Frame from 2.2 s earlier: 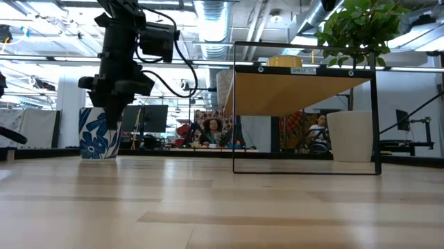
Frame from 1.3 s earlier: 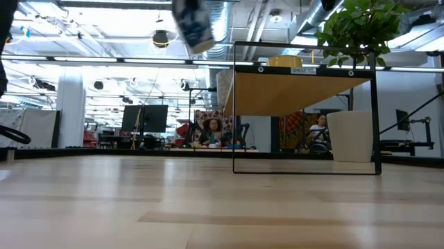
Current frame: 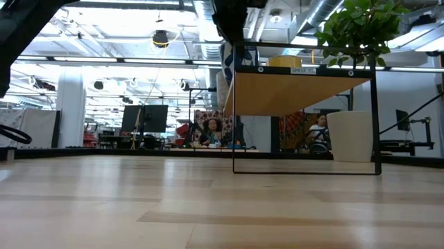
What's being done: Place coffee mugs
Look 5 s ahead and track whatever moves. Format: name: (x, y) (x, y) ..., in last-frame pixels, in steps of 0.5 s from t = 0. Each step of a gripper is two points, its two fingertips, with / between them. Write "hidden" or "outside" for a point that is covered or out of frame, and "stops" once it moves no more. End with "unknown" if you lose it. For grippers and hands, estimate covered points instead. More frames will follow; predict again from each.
robot's left gripper: (238, 59)/(238, 59) (246, 54)/(246, 53) (237, 29)/(239, 26) outside outside outside outside outside outside outside outside
robot's right gripper: outside outside outside outside outside outside outside/(264, 5) (246, 48)/(246, 48) (244, 60)/(244, 60) (245, 63)/(245, 63) (255, 27)/(255, 27)

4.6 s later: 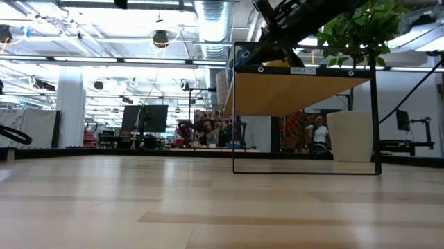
dark green mug: hidden hidden hidden hidden hidden hidden hidden hidden hidden (311, 1) (311, 15)
robot's right gripper: (245, 62)/(245, 62) (266, 4)/(266, 4) outside outside outside outside outside outside outside outside (315, 26)/(316, 27)

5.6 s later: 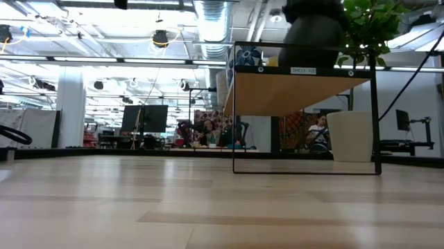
dark green mug: (311, 44) (305, 50) (304, 50) (306, 51) (306, 51) (306, 51) (306, 51) (299, 53) (295, 54) stops
robot's right gripper: (320, 57)/(322, 57) (314, 61)/(318, 63) (306, 57)/(310, 59) (306, 45)/(310, 48) (307, 30)/(311, 33) (350, 41)/(351, 41) (331, 53)/(331, 53) (313, 54)/(313, 54) (312, 27)/(312, 27) outside outside

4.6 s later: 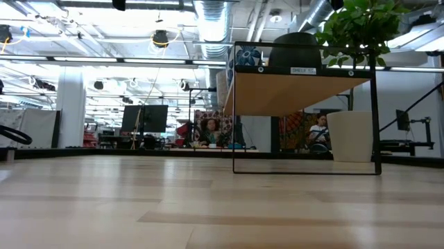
robot's left gripper: outside outside outside outside outside outside outside outside outside outside (154, 9)/(154, 9)

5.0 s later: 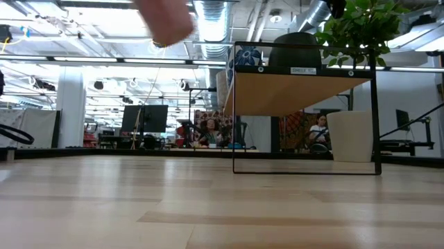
pink mug: (162, 13) (239, 27) (245, 35) (252, 42) (257, 48) stops
robot's left gripper: (154, 9)/(154, 9) (230, 24)/(230, 24) (237, 41)/(237, 41) (244, 41)/(243, 40) (245, 36)/(246, 31) outside outside (156, 15)/(156, 15) (129, 32)/(129, 32) (118, 47)/(118, 47) (113, 54)/(113, 54)

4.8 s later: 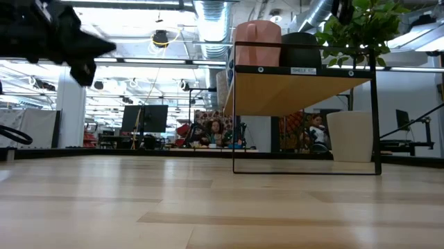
robot's left gripper: (114, 44)/(114, 44) (117, 68)/(117, 68) stops
robot's right gripper: outside outside outside (358, 30)/(358, 30) (352, 60)/(351, 63) stops

